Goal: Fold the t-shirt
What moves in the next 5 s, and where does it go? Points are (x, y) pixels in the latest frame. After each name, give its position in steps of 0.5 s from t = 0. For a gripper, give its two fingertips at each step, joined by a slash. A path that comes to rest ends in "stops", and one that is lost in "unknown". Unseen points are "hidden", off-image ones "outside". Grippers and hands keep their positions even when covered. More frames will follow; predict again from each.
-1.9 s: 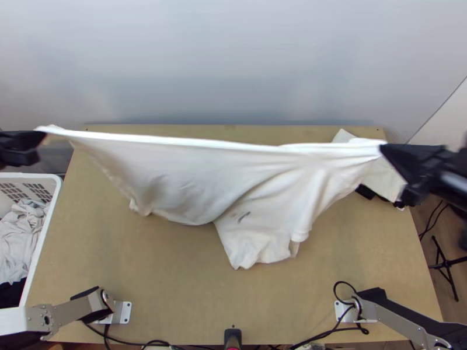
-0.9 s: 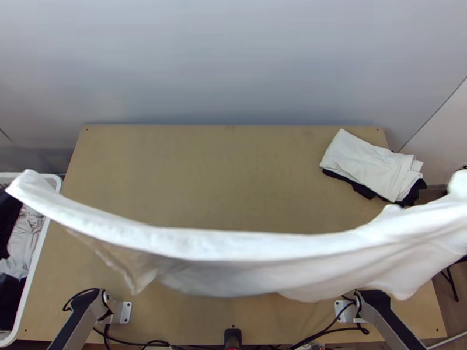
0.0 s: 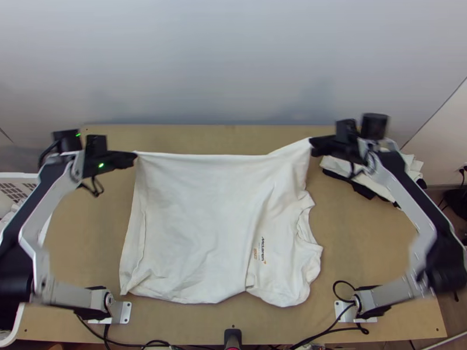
robot's left gripper: (137, 155)/(137, 155) (147, 150)/(147, 150) (146, 153)/(146, 153) (147, 178)/(147, 178) (142, 190)/(142, 190) (140, 197)/(146, 199) (125, 188)/(143, 194) (128, 220)/(140, 241) (144, 251)/(148, 278) (145, 265)/(147, 292) (146, 264)/(148, 289)
robot's right gripper: (307, 138)/(307, 138) (296, 131)/(296, 131) (288, 137)/(288, 137) (290, 165)/(290, 165) (295, 199)/(295, 199) (297, 213)/(302, 211) (295, 221)/(315, 211) (299, 271)/(314, 249) (298, 294)/(308, 268) (291, 298)/(299, 272) (284, 297)/(290, 274)

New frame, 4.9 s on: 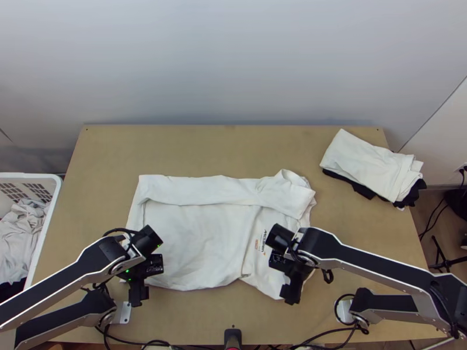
white printed t-shirt: (221, 233) (221, 233) (221, 231) (220, 226) (219, 218) (219, 211) (221, 208) stops
robot's left gripper: (146, 266)/(148, 291) (146, 264)/(148, 283) (146, 268)/(146, 268) (136, 257)/(136, 257) (135, 225)/(135, 225) (139, 204)/(139, 204) (149, 196)/(149, 196) (140, 181)/(153, 197) (124, 177)/(141, 189) (122, 191)/(139, 193) (124, 198)/(140, 195)
robot's right gripper: (284, 298)/(291, 273) (283, 294)/(287, 278) (284, 286)/(285, 285) (291, 274)/(291, 274) (290, 234)/(290, 234) (292, 209)/(292, 208) (293, 199)/(293, 199) (290, 198)/(300, 191) (296, 196)/(312, 188) (286, 201)/(287, 201) (275, 205)/(275, 205)

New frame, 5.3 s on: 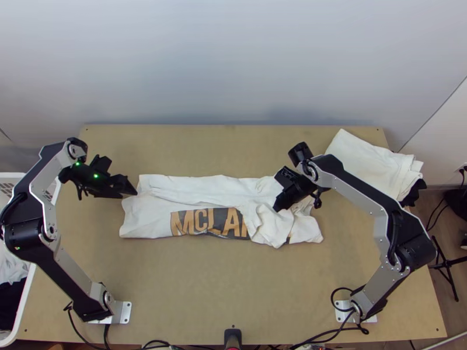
white printed t-shirt: (223, 208) (223, 208) (224, 208) (225, 208) (224, 207) (221, 206) (221, 207) (222, 207) (238, 206) stops
robot's left gripper: (122, 199)/(138, 195) (121, 202)/(136, 198) (131, 206)/(146, 202) (148, 205)/(163, 202) (157, 199)/(159, 199) (145, 199)/(146, 198) (125, 200)/(126, 199) (175, 192)/(177, 192) (233, 191)/(234, 191) (251, 194)/(270, 194) (232, 191)/(248, 194)
robot's right gripper: (273, 209)/(273, 209) (275, 211)/(275, 210) (275, 211)/(275, 211) (275, 212)/(275, 212) (274, 212)/(274, 211) (276, 202)/(276, 202) (284, 202)/(284, 202) (286, 208)/(286, 208) (293, 215)/(293, 215) (297, 215)/(297, 215) (289, 208)/(290, 208)

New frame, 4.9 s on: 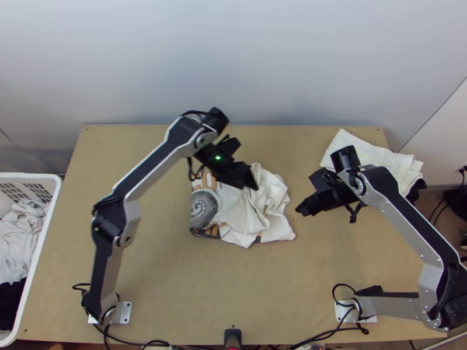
white printed t-shirt: (239, 205) (239, 206) (239, 207) (240, 207) (240, 208) (240, 208) (240, 208) (240, 208) (240, 208) (237, 199) (243, 182)
robot's left gripper: (242, 190)/(258, 191) (208, 200)/(225, 203) (203, 221)/(221, 226) (201, 224)/(219, 229) (200, 225)/(218, 230) (201, 221)/(219, 227) (187, 212)/(205, 217) (173, 215)/(191, 218) (169, 221)/(187, 225) (161, 223)/(180, 226) (151, 228)/(170, 229)
robot's right gripper: (293, 211)/(294, 211) (263, 201)/(263, 201) (237, 190)/(237, 190) (244, 204)/(244, 204) (286, 209)/(286, 209) (288, 210)/(300, 205) (280, 203)/(295, 202) (273, 202)/(287, 203) (261, 204)/(273, 205) (244, 207)/(247, 207) (241, 171)/(243, 171)

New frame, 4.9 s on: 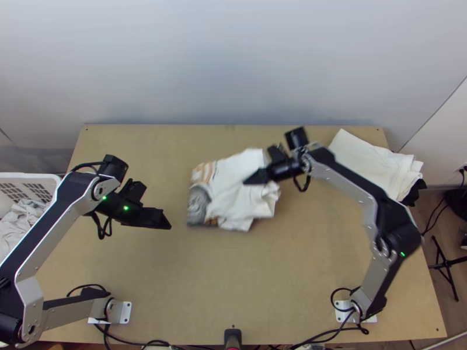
white printed t-shirt: (233, 191) (281, 147) (329, 130) (353, 136) (361, 146) (369, 153) (372, 155) (373, 157) (373, 158) (373, 159) (374, 162)
robot's left gripper: (152, 227)/(171, 229) (148, 229)/(166, 231) (146, 234)/(163, 237) (146, 237)/(163, 240) (145, 239)/(162, 242) (145, 242)/(162, 245) (147, 243)/(164, 246) (145, 245)/(162, 250) (143, 243)/(160, 247) (132, 245)/(151, 249) (130, 245)/(149, 249)
robot's right gripper: (240, 181)/(243, 181) (276, 129)/(278, 130) (335, 118)/(337, 120) (366, 122)/(367, 124) (371, 134)/(373, 136) (384, 147)/(386, 150) (394, 146)/(411, 156) (410, 147)/(436, 154) (409, 133)/(410, 133) (388, 156)/(388, 156) (382, 159)/(403, 163)

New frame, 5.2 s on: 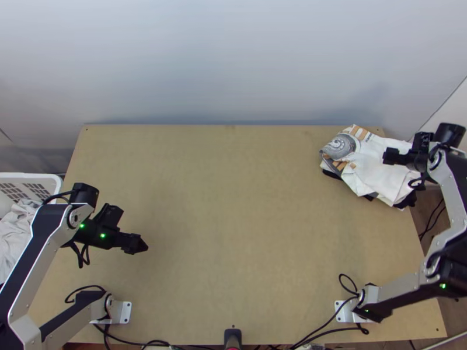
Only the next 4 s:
robot's left gripper: (129, 245)/(148, 250) (120, 237)/(140, 242) (106, 218)/(129, 222) (97, 207)/(123, 211) (86, 205)/(116, 211) (94, 209)/(121, 214) (98, 211)/(125, 216) (100, 214)/(127, 218) (101, 215)/(127, 219)
robot's right gripper: (384, 154)/(411, 157) (388, 146)/(422, 149) (393, 183)/(432, 190) (392, 207)/(433, 213) (379, 204)/(419, 206) (365, 203)/(402, 203) (351, 208)/(384, 207) stops

